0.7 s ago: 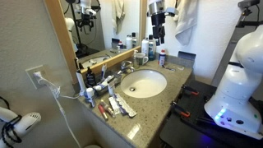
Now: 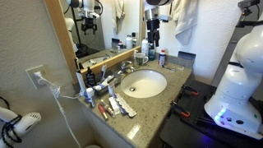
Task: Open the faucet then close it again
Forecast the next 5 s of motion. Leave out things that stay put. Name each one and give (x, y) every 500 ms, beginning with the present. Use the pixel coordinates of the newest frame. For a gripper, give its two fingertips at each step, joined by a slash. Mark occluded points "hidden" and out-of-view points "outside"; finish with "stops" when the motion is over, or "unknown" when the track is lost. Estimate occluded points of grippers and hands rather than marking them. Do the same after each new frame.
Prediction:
gripper: (157, 47)/(153, 49) (142, 53)/(138, 57) (133, 58)/(129, 62) (131, 60)/(127, 64) (128, 63)/(126, 65) (127, 64)/(126, 65) (127, 64)/(127, 65) (126, 63)/(126, 63) stops

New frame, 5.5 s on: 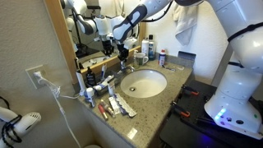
gripper: (126, 62)/(125, 62) (126, 62)/(125, 62) (126, 62)/(125, 63) (126, 62)/(126, 63) (128, 64)/(128, 64) (129, 65)/(128, 65) (129, 65)/(128, 66) (129, 65)/(128, 66) (133, 66)/(129, 67) (138, 67)/(132, 71) (139, 60)/(132, 63)

